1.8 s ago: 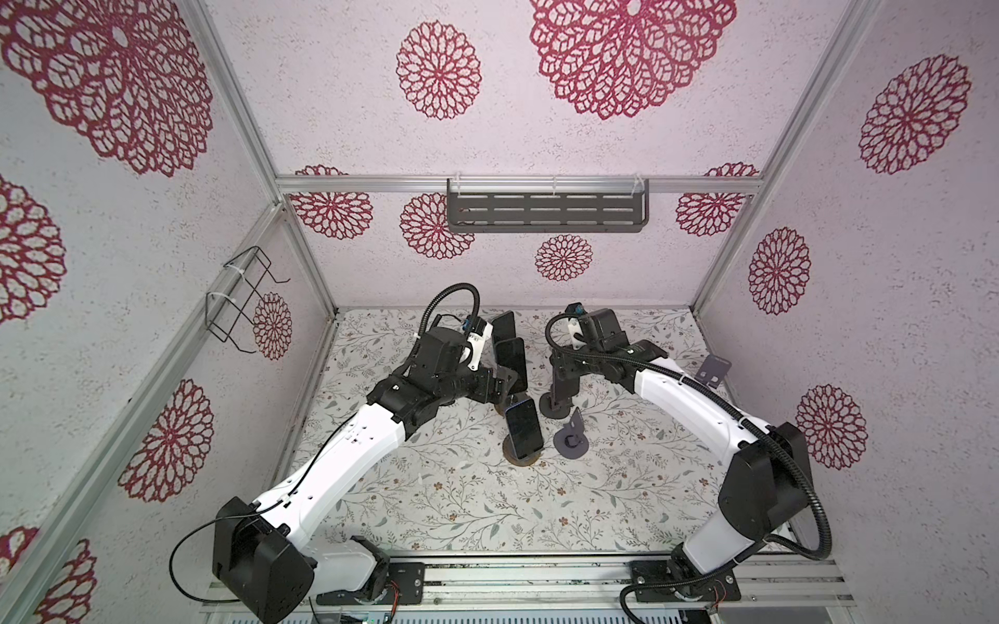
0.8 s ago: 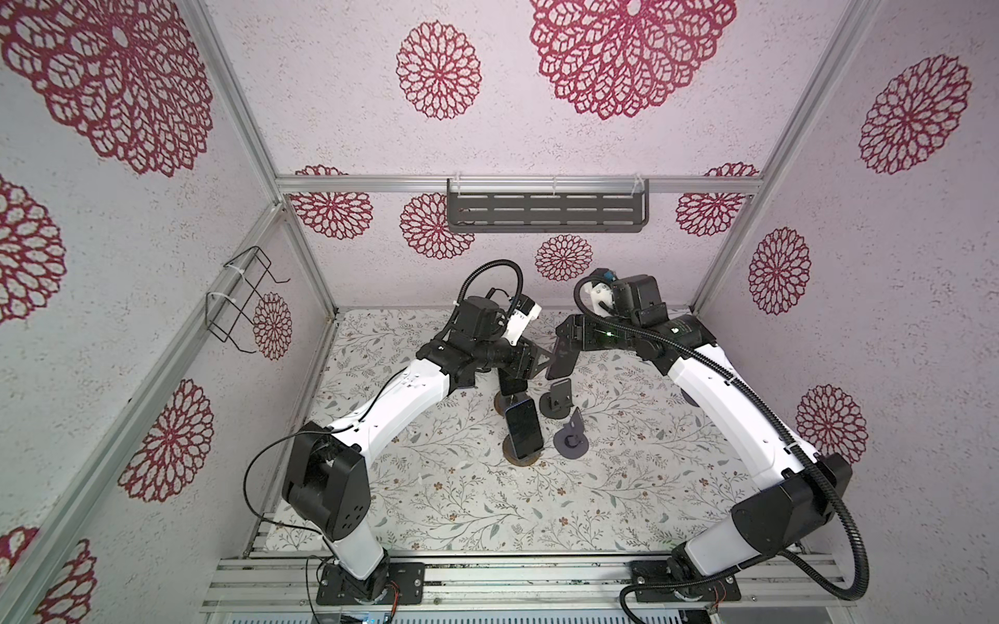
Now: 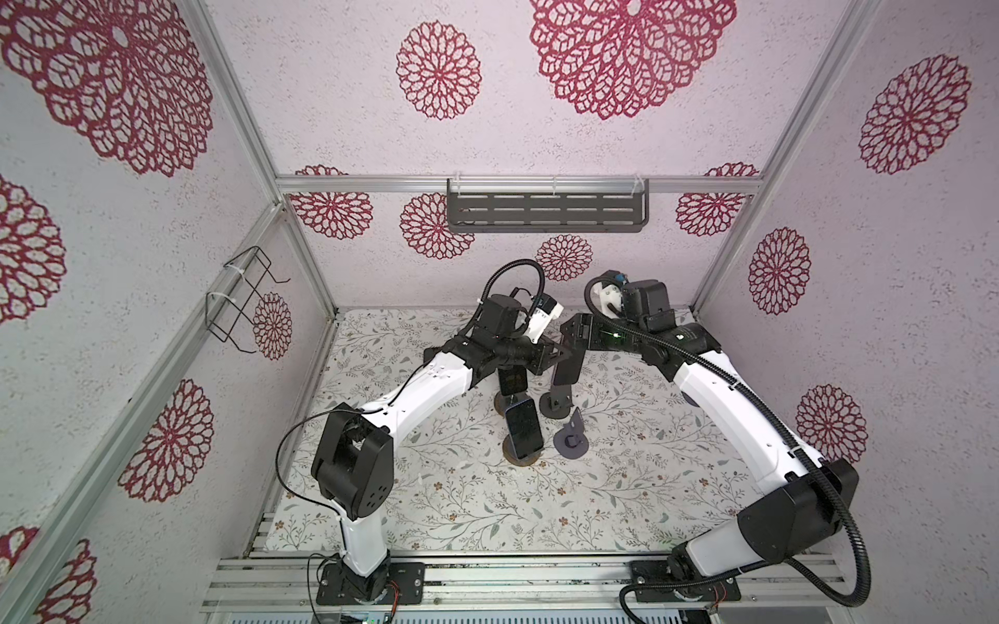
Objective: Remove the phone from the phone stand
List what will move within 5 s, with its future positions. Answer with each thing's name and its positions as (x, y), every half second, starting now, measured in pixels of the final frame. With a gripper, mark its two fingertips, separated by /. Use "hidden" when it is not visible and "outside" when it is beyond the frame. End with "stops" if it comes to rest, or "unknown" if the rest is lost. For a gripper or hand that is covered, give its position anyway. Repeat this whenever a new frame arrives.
black phone: (570, 356) (555, 340) (488, 328) (418, 334) (393, 347) (393, 352) (405, 358) (409, 360) stops
robot's left gripper: (564, 351)/(567, 352) (559, 347)/(561, 348) (483, 317)/(486, 317) (403, 336)/(406, 336) (388, 351)/(391, 350) (388, 348)/(390, 347) (403, 359)/(405, 358) (405, 358)/(407, 357) (407, 360)/(410, 359) (401, 367)/(411, 362) (395, 367)/(417, 357)
robot's right gripper: (564, 328)/(591, 330) (598, 329)/(635, 332) (604, 363)/(642, 364) (603, 368)/(640, 367) (604, 378)/(640, 377) (603, 385)/(639, 384) stops

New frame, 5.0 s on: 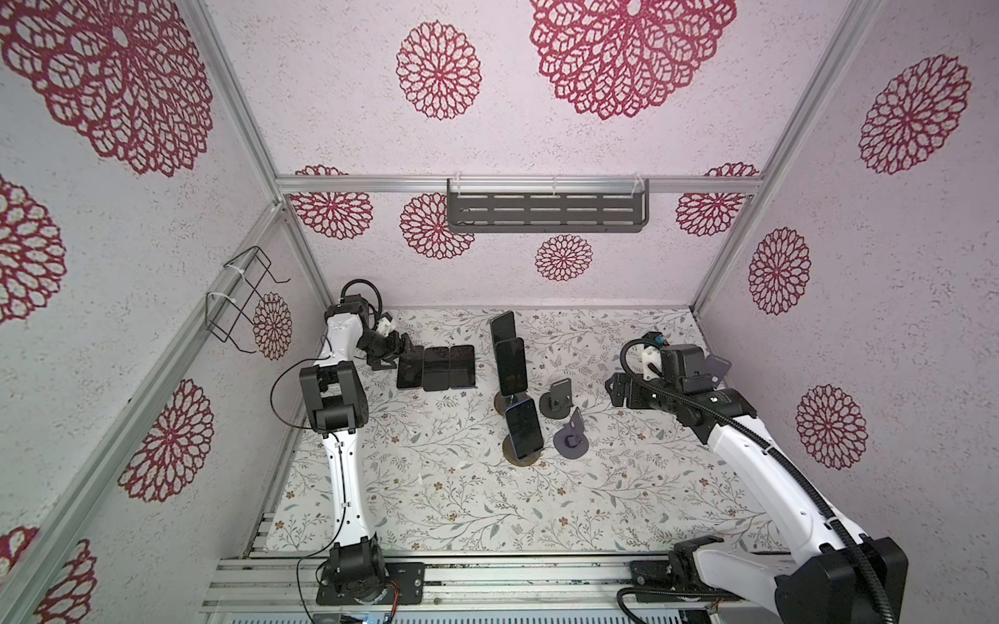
black phone: (524, 427) (524, 427) (524, 427) (524, 427) (524, 427) (524, 427) (525, 426) (528, 422) (535, 407) stops
robot's left gripper: (395, 367)/(417, 357) (389, 374)/(414, 364) (376, 361)/(405, 351) (416, 360)/(447, 358) (480, 381)/(508, 392) (498, 413)/(522, 423) (508, 416)/(521, 422) (518, 408)/(521, 409) (522, 385)/(525, 387) stops
robot's right gripper: (607, 385)/(644, 386) (609, 385)/(646, 386) (610, 389)/(647, 390) (610, 392)/(647, 392) (608, 388)/(644, 388) (608, 386)/(644, 388) (607, 391)/(643, 392) (601, 394)/(636, 395) (576, 389)/(592, 382) (548, 400)/(558, 385) (541, 394)/(544, 387)

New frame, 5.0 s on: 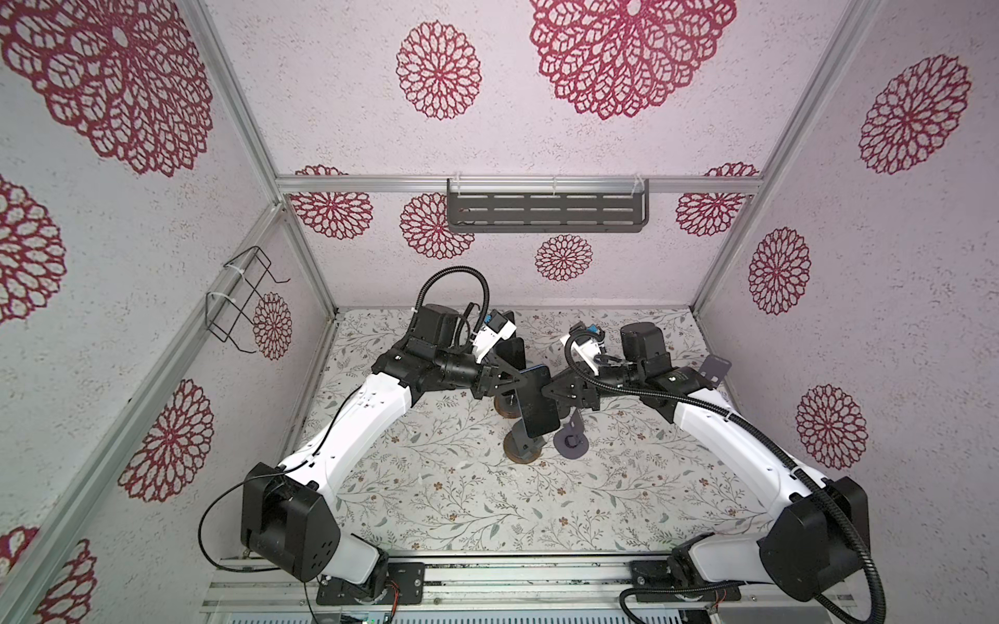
black phone: (539, 401) (532, 392) (528, 382) (521, 378) (492, 386) (461, 404) (467, 410) stops
robot's left gripper: (524, 378)/(526, 380) (523, 364)/(531, 376) (524, 380)/(527, 386) (523, 377)/(525, 378) (480, 386)/(482, 387) (459, 413)/(462, 412) (465, 411)/(467, 410) (466, 417)/(468, 415) (467, 412)/(470, 410) (456, 415)/(466, 410) (451, 412)/(483, 408)
robot's right gripper: (542, 393)/(543, 387) (538, 383)/(538, 381) (537, 374)/(537, 372) (539, 373)/(543, 359) (561, 366)/(576, 351) (580, 369)/(601, 356) (588, 383)/(611, 372) (599, 384)/(622, 375) (599, 389)/(622, 381) stops

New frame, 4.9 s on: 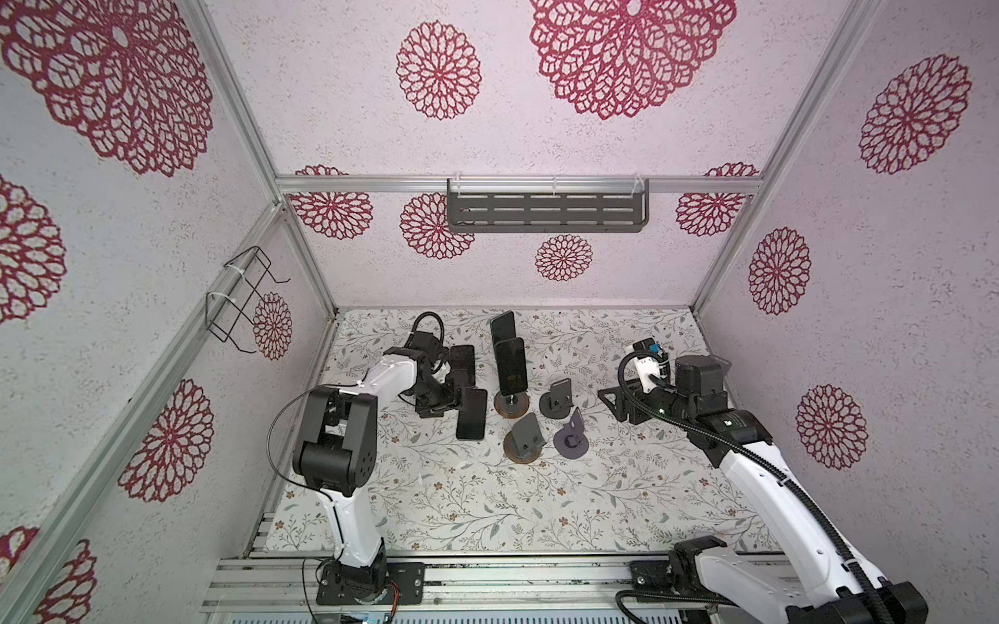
robot's left gripper: (445, 415)/(469, 409) (451, 418)/(486, 417) (456, 425)/(487, 425) (455, 424)/(481, 423) (451, 425)/(477, 423) (446, 426)/(475, 423) (448, 406)/(481, 405) (462, 362)/(482, 361) (485, 352)/(501, 353) (500, 350)/(506, 351) (502, 347)/(504, 347)

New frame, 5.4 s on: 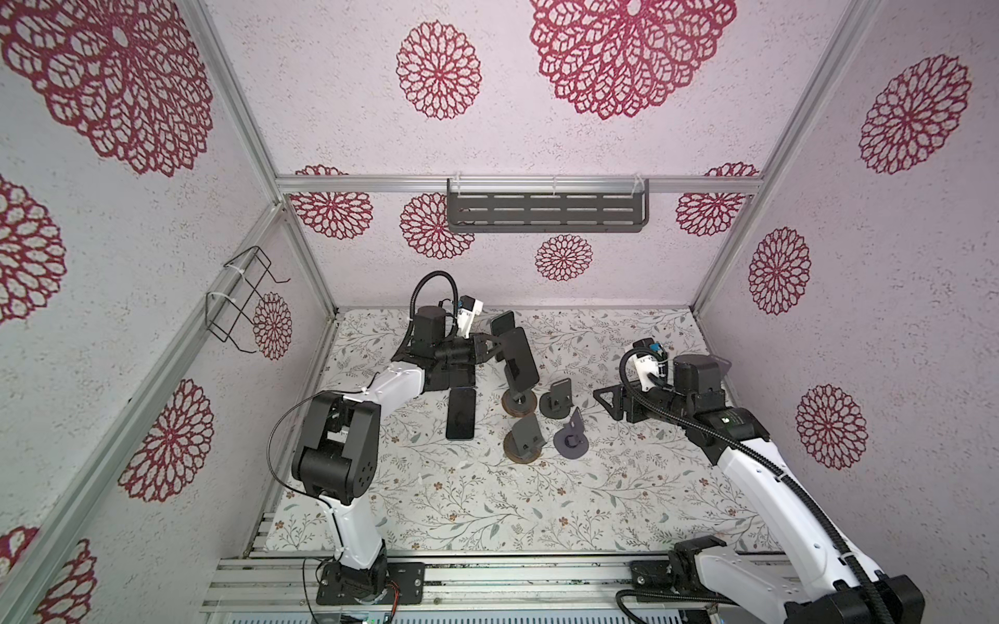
black phone: (520, 359) (513, 375) (511, 393) (516, 392) (518, 391) (518, 388) (519, 378) (521, 369) (521, 366) (488, 353) (452, 367)
robot's left gripper: (504, 343)/(505, 343) (496, 333)/(498, 334) (490, 379)/(492, 380) (496, 376)/(497, 377) (501, 372)/(502, 373) (501, 363)/(504, 364) (503, 357)/(505, 361) (515, 369)/(515, 370) (515, 367)/(515, 367) (489, 353)/(490, 353) (446, 371)/(448, 370)
robot's right gripper: (595, 394)/(617, 389) (586, 377)/(605, 371) (550, 381)/(562, 374) (526, 390)/(534, 382) (523, 386)/(525, 384) (522, 383)/(523, 382) (528, 370)/(529, 369) (529, 364)/(530, 363) (530, 362)/(532, 360) (542, 358)/(552, 354) (563, 372)/(578, 366)

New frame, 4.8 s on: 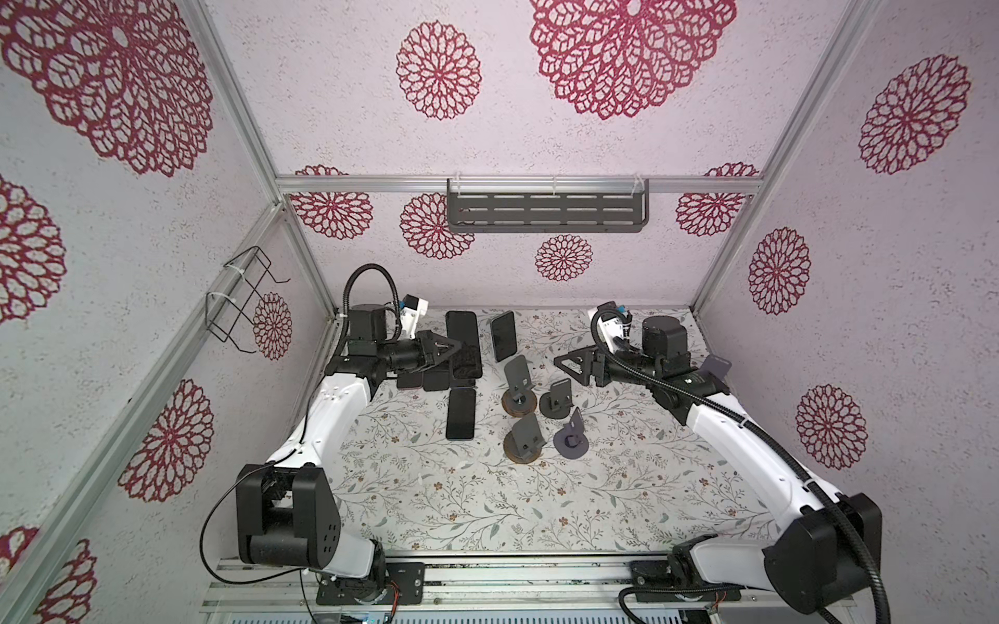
black phone: (464, 345) (435, 401) (425, 410) (426, 414) (428, 413) (433, 412) stops
robot's left gripper: (458, 347)/(460, 346) (427, 404)/(430, 403) (422, 406)/(425, 405) (423, 412)/(426, 411) (426, 411)/(429, 410) (431, 411)/(434, 410) (434, 410)/(436, 409) (429, 416)/(436, 413) (422, 423)/(434, 418) (421, 423)/(435, 418) (418, 408)/(434, 403)
robot's right gripper: (555, 361)/(568, 356) (566, 392)/(582, 388) stops

